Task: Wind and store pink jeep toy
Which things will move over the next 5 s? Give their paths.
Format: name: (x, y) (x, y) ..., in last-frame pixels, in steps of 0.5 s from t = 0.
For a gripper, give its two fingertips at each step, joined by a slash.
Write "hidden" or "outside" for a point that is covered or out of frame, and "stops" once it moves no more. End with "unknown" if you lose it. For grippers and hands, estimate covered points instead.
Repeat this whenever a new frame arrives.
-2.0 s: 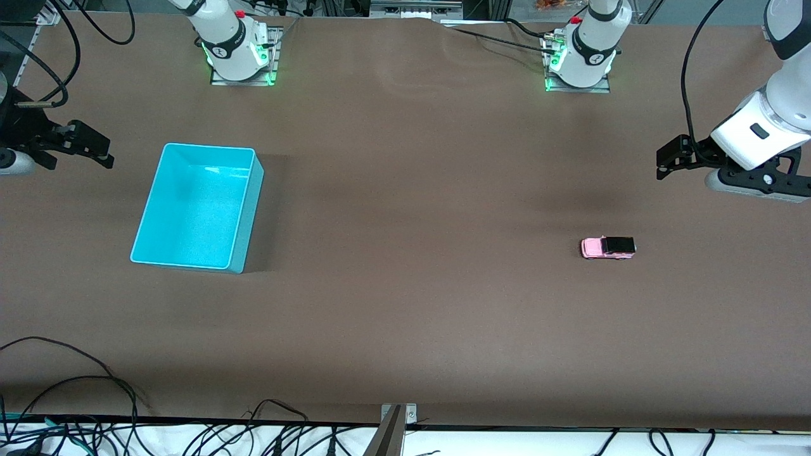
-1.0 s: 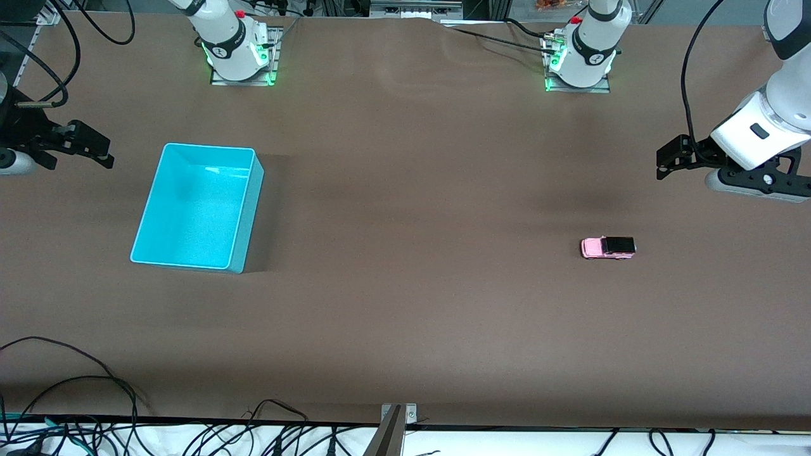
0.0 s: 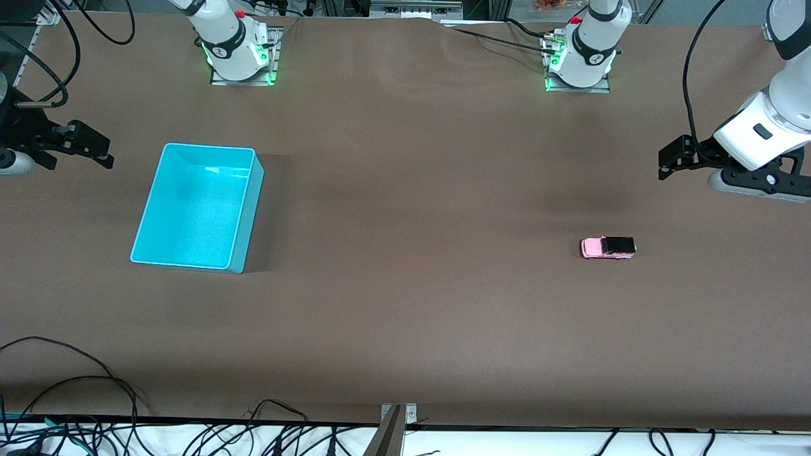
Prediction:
pink toy jeep: (608, 248) (608, 248) (608, 248) (608, 248) (608, 248) (608, 248) (608, 248) (608, 248) (608, 248) (620, 249) (668, 251)
robot's left gripper: (662, 175)/(713, 182) (666, 175)/(717, 183) (659, 176)/(709, 185) (653, 184)/(696, 208) (651, 199)/(677, 232) (634, 215)/(649, 248) (622, 234)/(631, 266) (612, 231)/(620, 263) (611, 240)/(614, 257) (619, 240)/(622, 257) (672, 242)/(676, 259)

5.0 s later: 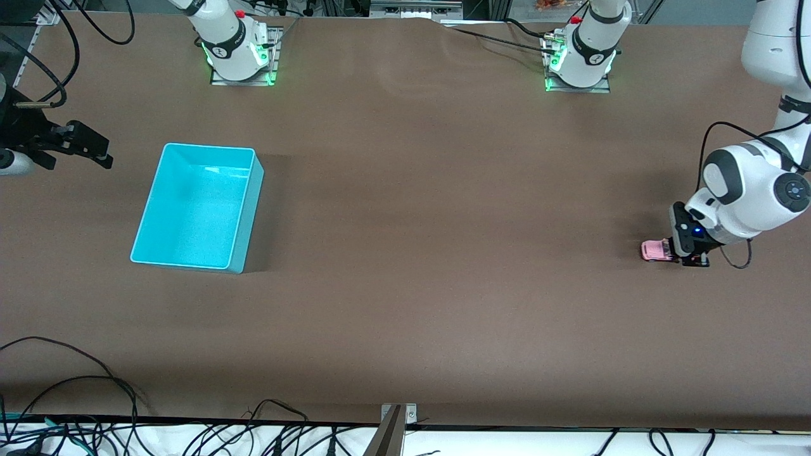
pink toy jeep: (668, 251) (684, 251) (692, 252) (679, 252) (644, 250) (587, 247) (501, 243) (394, 237) (296, 230) (281, 230) (275, 229)
robot's left gripper: (672, 242)/(676, 259) (689, 244)/(693, 260) (696, 244)/(699, 260) (704, 232)/(712, 265) (721, 221)/(736, 256) (694, 209)/(718, 243) (642, 192)/(675, 220) (622, 191)/(660, 211) (613, 189)/(654, 208) (616, 189)/(657, 208) (627, 193)/(670, 211)
robot's right gripper: (56, 164)/(108, 164) (56, 164)/(108, 164) (56, 164)/(108, 164) (56, 164)/(108, 164) (56, 164)/(108, 164) (56, 164)/(108, 164) (56, 164)/(108, 164) (56, 164)/(108, 164) (56, 164)/(108, 164) (56, 164)/(108, 163) (105, 174)/(154, 169)

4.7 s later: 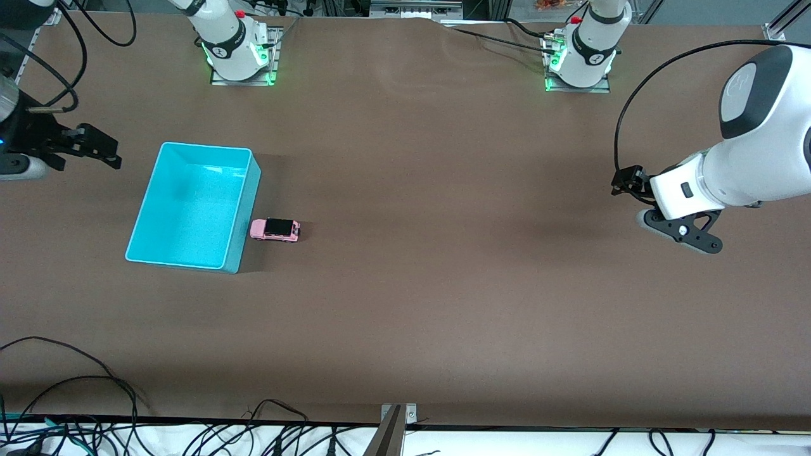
pink toy jeep: (275, 229) (275, 229) (275, 229) (275, 229) (275, 229) (275, 229) (267, 226) (238, 218) (208, 205) (195, 192) (206, 192)
robot's left gripper: (617, 190)/(658, 209) (636, 194)/(679, 212) (648, 183)/(696, 198) (649, 163)/(701, 177) (654, 163)/(702, 176) (679, 167)/(729, 177) (681, 166)/(732, 176) stops
robot's right gripper: (66, 166)/(117, 164) (136, 180)/(184, 170) (189, 207)/(223, 179) (235, 237)/(250, 201) (258, 241)/(266, 208) (272, 240)/(278, 209) (276, 239)/(278, 222) (262, 239)/(264, 219) (193, 211)/(195, 190) (195, 202)/(196, 183) (204, 198)/(205, 180)

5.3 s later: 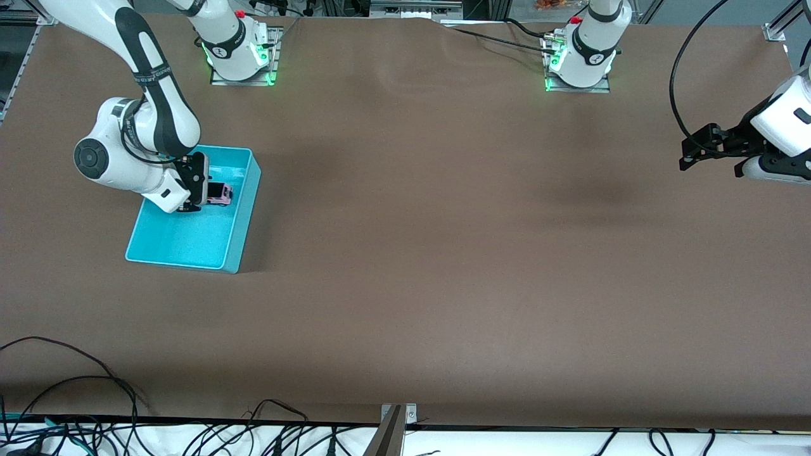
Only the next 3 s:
robot's right gripper: (206, 200)/(207, 179) (192, 221)/(195, 187) (139, 225)/(165, 190) (84, 205)/(132, 189) (36, 178)/(93, 177) (45, 142)/(99, 141) (56, 151)/(108, 150)

